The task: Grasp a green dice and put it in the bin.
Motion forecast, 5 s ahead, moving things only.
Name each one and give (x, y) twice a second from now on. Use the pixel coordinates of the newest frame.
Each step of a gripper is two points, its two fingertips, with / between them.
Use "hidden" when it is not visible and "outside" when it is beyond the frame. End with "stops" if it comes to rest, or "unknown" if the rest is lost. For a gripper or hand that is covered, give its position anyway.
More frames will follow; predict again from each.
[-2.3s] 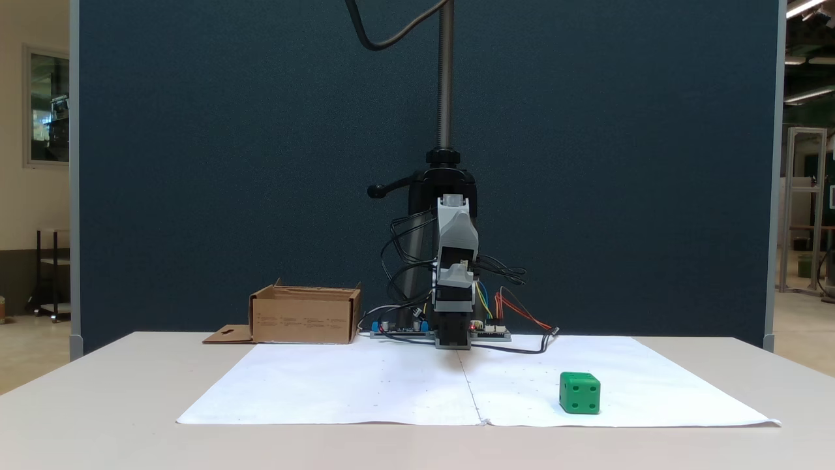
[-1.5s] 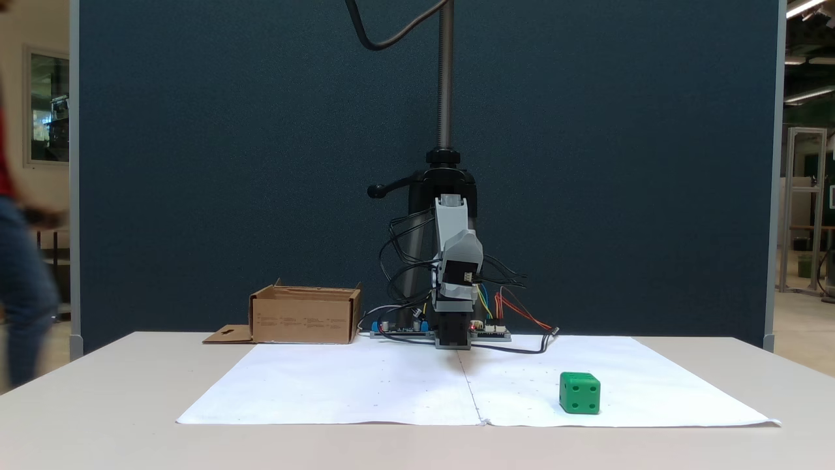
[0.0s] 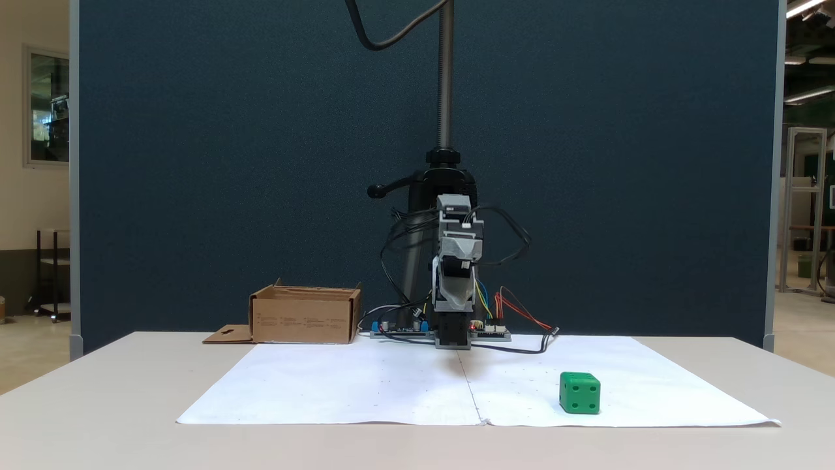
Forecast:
grey robot gripper: (457, 308)/(455, 303) (457, 276)/(456, 273) (457, 253)/(456, 251) (457, 239)/(457, 248) (488, 240)/(484, 254) (552, 252)/(534, 266) (584, 299)/(566, 299) (588, 285)/(575, 292) (591, 287)/(581, 298) (595, 310)/(585, 319) (599, 340)/(590, 345)

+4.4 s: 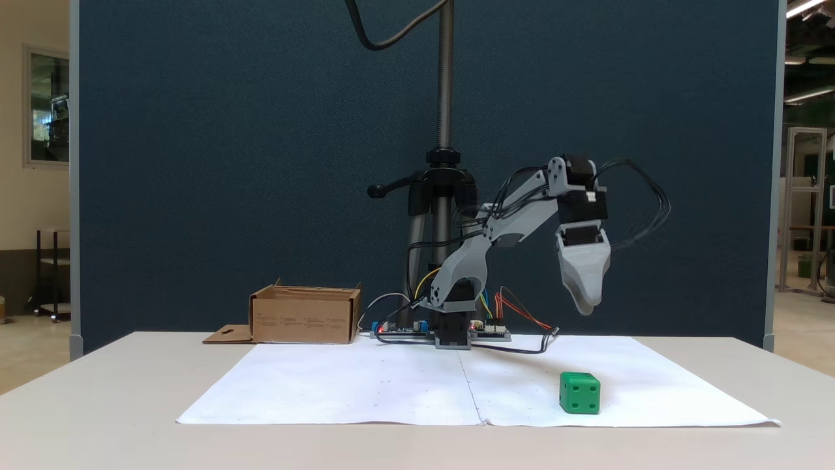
green dice: (579, 393) (579, 393) (579, 393) (579, 393) (579, 393) (579, 393) (579, 393) (579, 393) (580, 390) (578, 349) (565, 295)
grey robot gripper: (594, 304)/(584, 313) (599, 334)/(589, 339) (598, 355)/(590, 357) (591, 361)/(583, 361) (585, 366)/(579, 364) (583, 372)/(578, 368) (582, 386)/(577, 383) (578, 412)/(574, 401) (581, 411)/(576, 401) (581, 368)/(574, 361) (569, 313)/(559, 308)

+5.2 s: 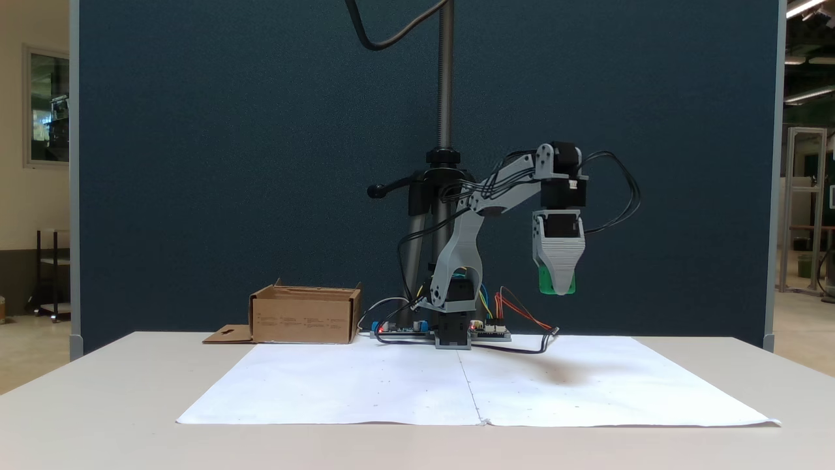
green dice: (557, 277) (487, 272) (417, 267) (358, 259) (326, 255) (318, 257) (314, 272) (312, 283) hidden hidden hidden
grey robot gripper: (561, 294)/(551, 290) (483, 288)/(486, 284) (404, 282)/(421, 278) (339, 271)/(369, 269) (306, 266)/(340, 267) (300, 266)/(332, 266) (298, 281)/(328, 281) (292, 289)/(324, 291) (280, 281)/(320, 287) (277, 267)/(321, 276) (316, 245)/(354, 257)

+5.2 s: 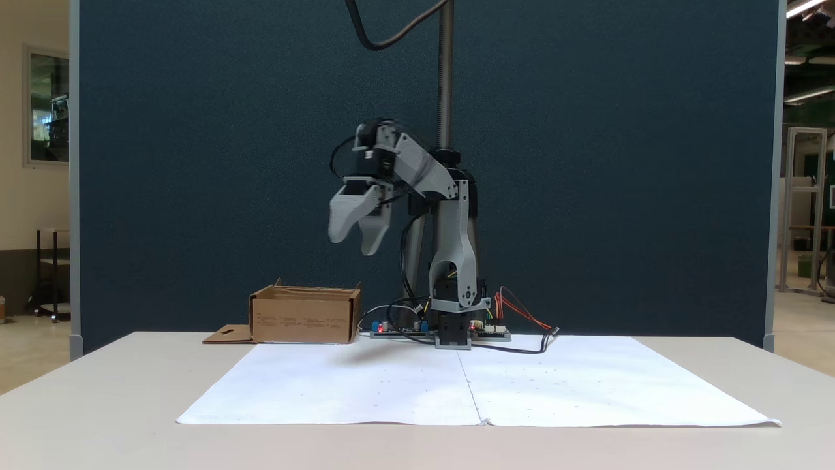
grey robot gripper: (335, 240)/(368, 253) (437, 252)/(441, 262) (467, 295)/(463, 302) (467, 293)/(463, 299) (462, 297)/(460, 298) (456, 315)/(455, 312) (462, 289)/(460, 298) (465, 226)/(464, 259) (463, 197)/(463, 244) stops

